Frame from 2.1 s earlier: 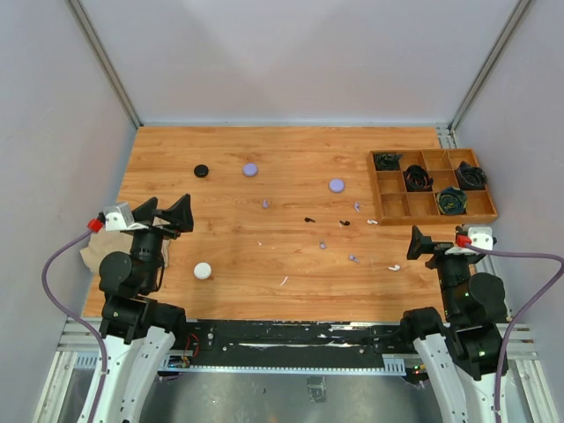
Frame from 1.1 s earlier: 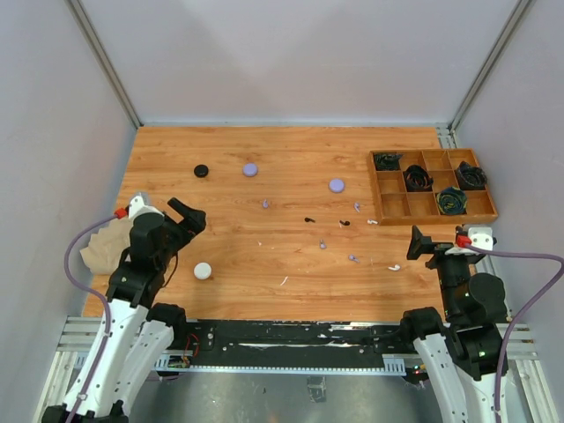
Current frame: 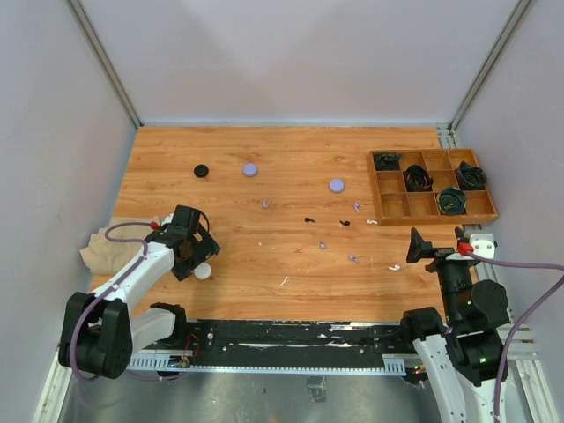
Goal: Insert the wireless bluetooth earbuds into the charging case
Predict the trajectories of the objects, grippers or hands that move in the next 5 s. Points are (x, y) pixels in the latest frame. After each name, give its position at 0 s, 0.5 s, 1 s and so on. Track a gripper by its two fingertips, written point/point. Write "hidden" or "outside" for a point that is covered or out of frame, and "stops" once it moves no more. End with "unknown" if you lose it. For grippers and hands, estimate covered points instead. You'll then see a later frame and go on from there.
white round charging case: (203, 271) (213, 265) (219, 263) (219, 263) (220, 263) (223, 263) (226, 263) hidden (274, 222) (287, 221) (292, 223)
robot's left gripper: (191, 273)/(214, 253) (209, 271)/(230, 249) (209, 267)/(231, 249) (205, 266)/(231, 255) (209, 265)/(230, 259) (214, 264)/(231, 259) (225, 256)/(241, 253) (248, 230)/(264, 232) (269, 216)/(284, 226) (284, 214)/(297, 228) (290, 216)/(302, 231)
robot's right gripper: (415, 227)/(456, 226) (411, 227)/(452, 225) (411, 227)/(451, 225) (411, 227)/(451, 225) (411, 227)/(451, 225) (410, 227)/(451, 225) (399, 225)/(438, 219) (376, 218)/(409, 209) (349, 212)/(375, 201) (314, 217)/(333, 202) (293, 226)/(306, 214)

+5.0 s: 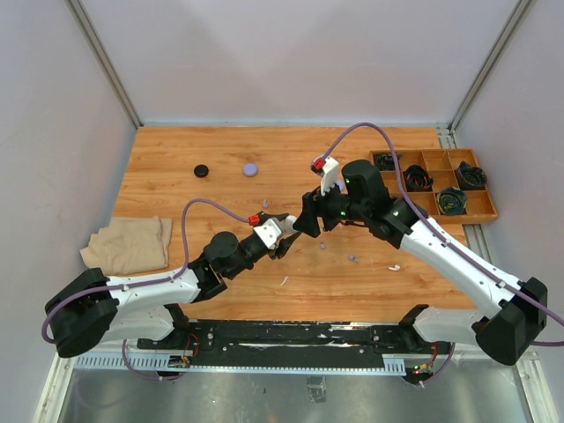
white round charging case: (292, 223) (295, 224) (296, 224) (303, 231) (302, 237) (299, 242) (298, 245) (297, 247) (294, 245) (291, 240) (288, 237)
robot's left gripper: (290, 216)/(301, 231) (292, 217)/(303, 233) (290, 215)/(304, 234) (292, 224)/(304, 249) (295, 236)/(298, 255) (298, 243)/(299, 255) (298, 247)/(299, 256) (299, 249)/(299, 258) (299, 250)/(299, 257) (294, 243)/(295, 250) (288, 234)/(290, 241)
robot's right gripper: (294, 226)/(307, 214) (290, 227)/(299, 219) (293, 227)/(297, 223) (303, 236)/(306, 230) (303, 241)/(304, 234) (301, 246)/(301, 239) (300, 249)/(300, 242) (299, 250)/(299, 243) (299, 250)/(299, 243) (299, 246)/(302, 223) (292, 242)/(298, 210)

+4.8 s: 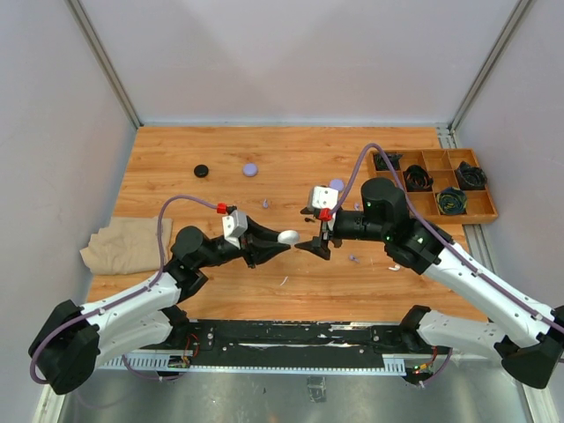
white round charging case: (288, 237) (288, 236) (287, 234) (290, 240) (286, 241) (276, 239) (275, 240) (274, 241) stops
white earbud: (395, 267) (395, 267) (395, 267) (395, 267) (395, 267) (395, 267) (395, 267) (395, 267) hidden hidden (392, 253)
robot's left gripper: (289, 238)/(290, 245) (287, 234)/(290, 241) (289, 236)/(290, 243) (290, 243)/(291, 250) (286, 244)/(287, 251) (276, 241)/(279, 248) (273, 241)/(276, 248) (274, 243)/(277, 250) (275, 246)/(278, 253) stops
robot's right gripper: (295, 244)/(300, 213) (289, 238)/(297, 205) (290, 235)/(299, 203) (294, 230)/(306, 197) (300, 228)/(316, 197) (329, 239)/(354, 224) (364, 257)/(392, 259) (388, 267)/(406, 273) (395, 266)/(403, 270) (386, 258)/(391, 260) (387, 244)/(396, 246)

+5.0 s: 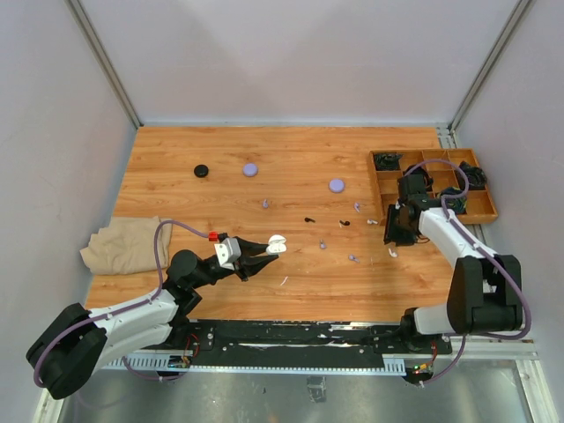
white round charging case: (276, 244) (277, 245) (278, 246) (278, 246) (278, 246) (278, 246) (278, 245) (275, 239) (274, 232) (273, 226) (272, 220)
white earbud: (392, 253) (392, 253) hidden hidden hidden (392, 256) (388, 250) (376, 235) hidden hidden (294, 208)
robot's left gripper: (276, 248)/(278, 255) (276, 248)/(279, 255) (277, 249)/(280, 256) (277, 249)/(280, 256) (277, 249)/(280, 256) (278, 249)/(280, 257) (278, 250)/(280, 257) (276, 243)/(279, 250) (274, 236)/(278, 243) (275, 227)/(278, 234) (274, 222)/(277, 229)
robot's right gripper: (387, 242)/(396, 244) (381, 247)/(390, 248) (378, 256)/(387, 258) (386, 249)/(396, 251) (389, 252)/(398, 254) (390, 253)/(396, 254) (390, 254)/(395, 254) (380, 239)/(385, 239) (352, 211)/(357, 210) (319, 198)/(323, 195) (292, 208)/(295, 204)

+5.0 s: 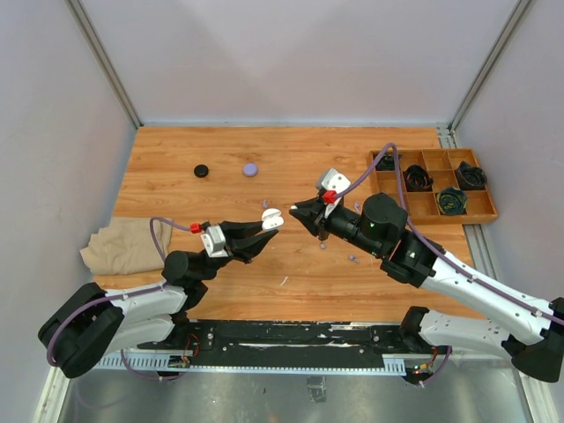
white round charging case: (272, 219) (272, 219) (271, 219) (270, 220) (270, 220) (269, 221) (269, 222) (268, 224) (266, 227) (264, 231) (264, 232)
white earbud: (294, 208) (277, 217) (273, 221) (273, 222) (274, 223) (274, 224) (273, 225) (272, 227) (270, 230) (269, 233) (269, 235)
robot's left gripper: (274, 222)/(277, 229) (274, 222)/(277, 229) (273, 222)/(277, 229) (273, 222)/(276, 229) (272, 223)/(275, 230) (272, 223)/(275, 230) (272, 224)/(275, 232) (270, 227)/(274, 234) (267, 229)/(270, 236) (266, 233)/(270, 240) (265, 234)/(269, 241)
robot's right gripper: (290, 209)/(294, 204) (276, 214)/(279, 209) (271, 219)/(273, 214) (268, 226)/(271, 218) (271, 231)/(280, 210) (273, 230)/(290, 200) (279, 226)/(297, 198) (286, 223)/(307, 196) (325, 211)/(349, 190) (352, 222)/(371, 206) (357, 221)/(369, 210)

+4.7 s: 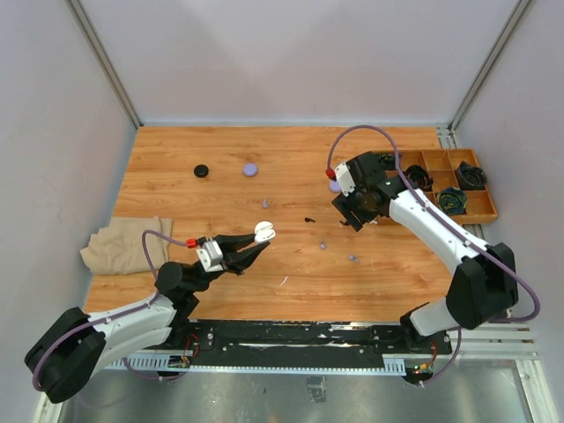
robot's right gripper: (354, 224)/(370, 210) (361, 225)/(372, 215) (366, 226)/(375, 217) (367, 226)/(373, 221) (368, 226)/(372, 223) (368, 226)/(373, 223) (367, 226)/(373, 223) (367, 225)/(371, 223) (366, 220)/(370, 219) (353, 198)/(357, 196) (325, 195)/(328, 192)

